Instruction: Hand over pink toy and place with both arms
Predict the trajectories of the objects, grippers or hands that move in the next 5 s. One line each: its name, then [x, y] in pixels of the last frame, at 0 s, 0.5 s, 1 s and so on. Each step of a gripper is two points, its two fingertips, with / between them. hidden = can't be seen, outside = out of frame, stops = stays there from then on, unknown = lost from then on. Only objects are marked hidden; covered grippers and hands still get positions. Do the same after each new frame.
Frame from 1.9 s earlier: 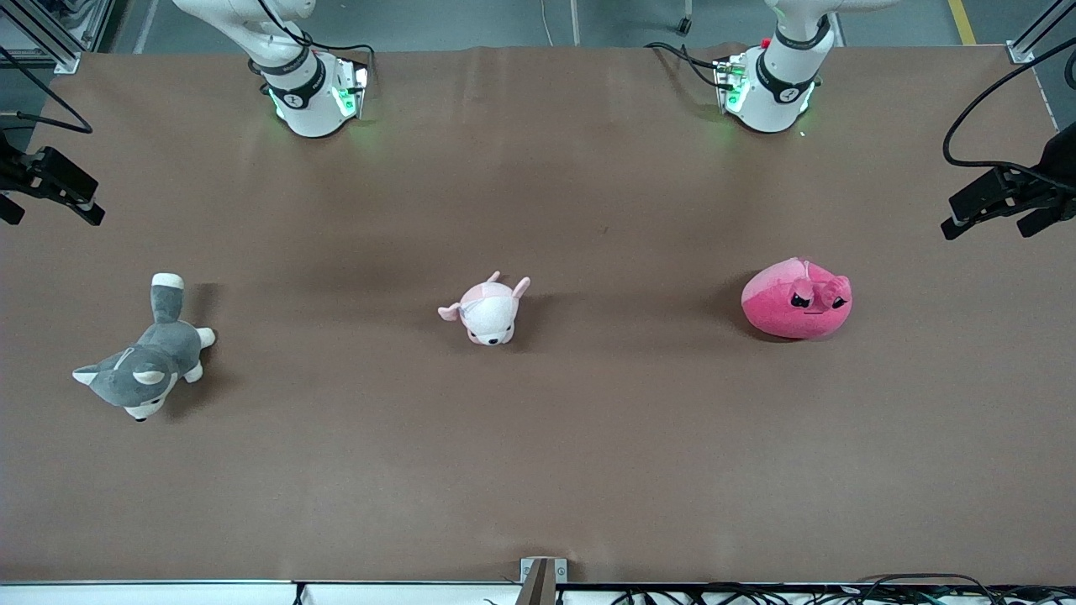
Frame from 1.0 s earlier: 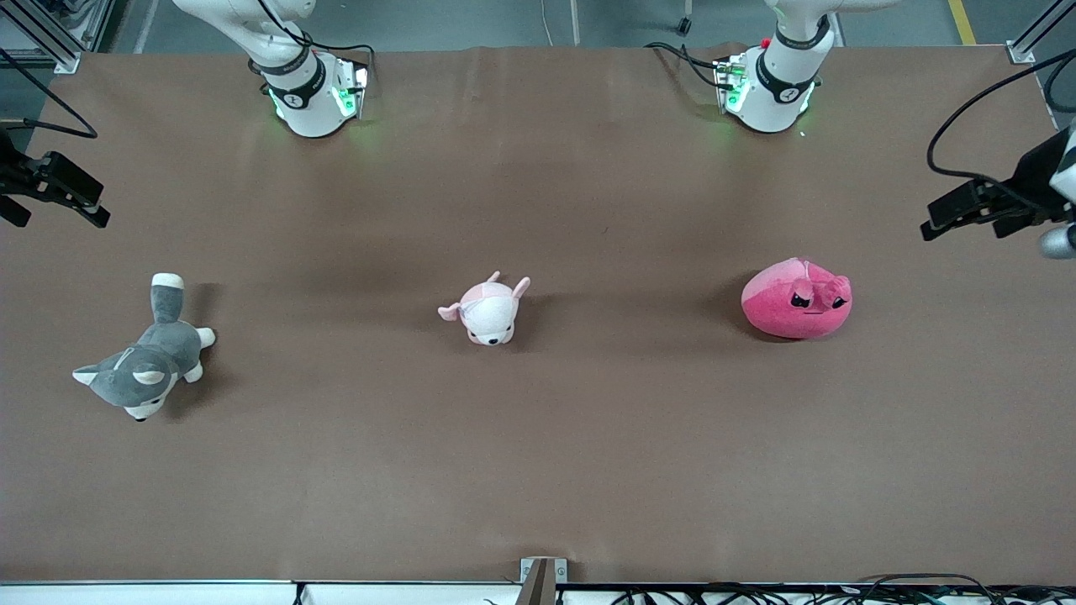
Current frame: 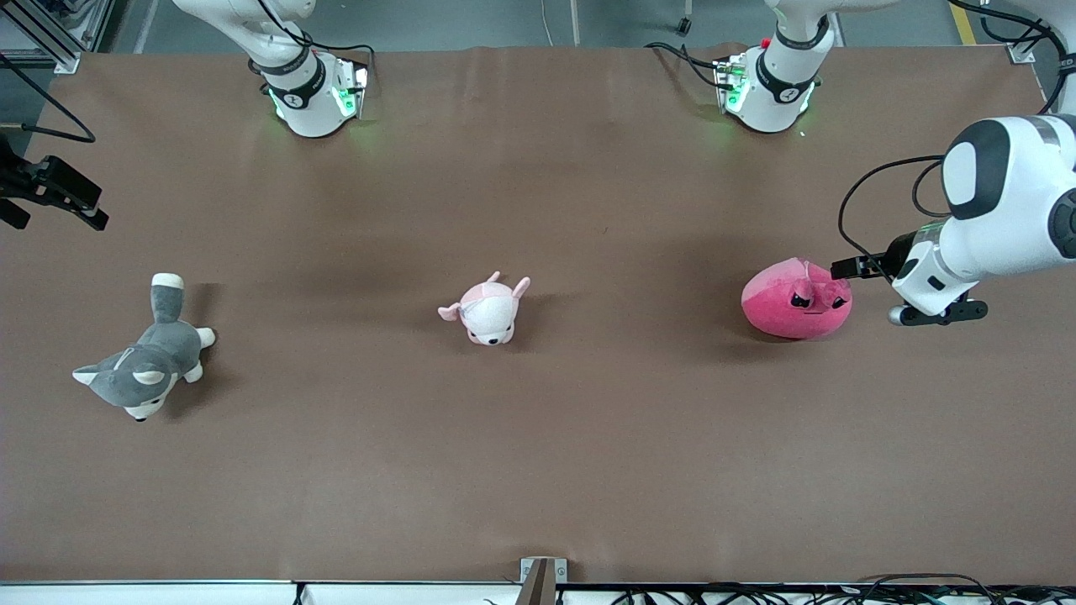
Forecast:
bright pink round plush toy: [797, 299] [799, 300] [800, 305] [793, 313] [699, 270] [593, 235] [490, 222] [469, 215] stops
robot's left gripper: [836, 270]/[886, 264] [835, 282]/[862, 279] [841, 292]/[846, 291] [821, 284]/[826, 283] [737, 237]/[742, 236] [604, 182]/[609, 181] [481, 174]/[486, 174] [461, 161]/[466, 161] stops
robot's right gripper: [28, 223]/[101, 224] [48, 225]/[119, 226] [58, 227]/[128, 227] [68, 232]/[136, 232] [123, 231]/[176, 224] [179, 230]/[208, 220] [236, 226]/[259, 211] [301, 230]/[325, 211] [369, 225]/[398, 203] [396, 212]/[425, 189] [402, 205]/[428, 187]

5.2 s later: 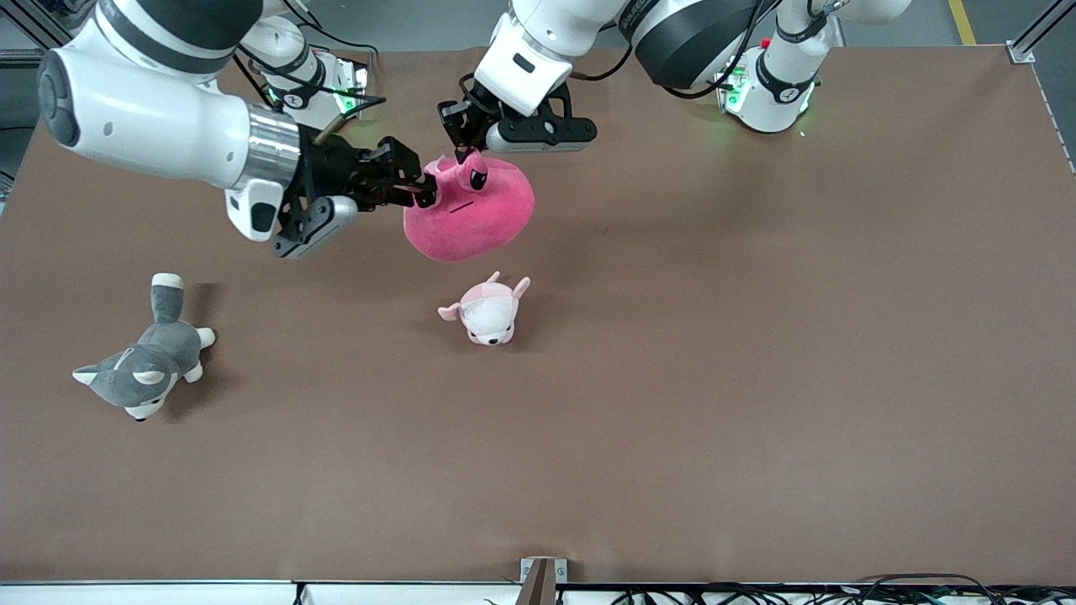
bright pink round plush toy: [469, 208] [443, 216] [394, 232] [331, 280] [268, 342] [278, 353] [301, 348] [315, 347] [320, 352] stops
robot's left gripper: [459, 158]/[464, 157] [460, 158]/[465, 158] [455, 164]/[480, 162] [515, 140]/[579, 135] [687, 111]/[758, 103] [839, 169]/[911, 165] [908, 182]/[979, 180] [927, 199]/[1001, 197] [941, 207]/[1013, 203] stops
robot's right gripper: [414, 198]/[436, 182] [430, 189]/[435, 186] [398, 198]/[402, 195] [280, 254]/[284, 252] [225, 327]/[228, 326] [250, 341]/[253, 340] [266, 338]/[268, 337] [281, 340]/[283, 340] [282, 347]/[290, 343] [170, 338]/[207, 336] [32, 304]/[93, 309]

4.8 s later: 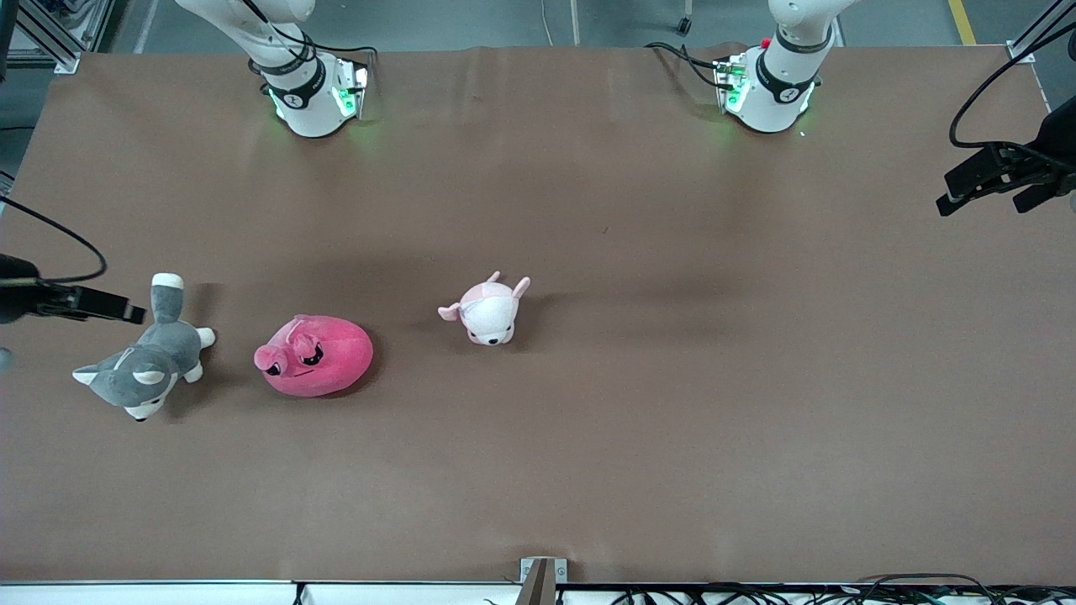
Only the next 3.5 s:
robot's right gripper: [86, 313]/[138, 316] [8, 277]/[76, 280] outside/[70, 258] [23, 243]/[93, 246] [51, 263]/[120, 262] [45, 253]/[114, 253] stops

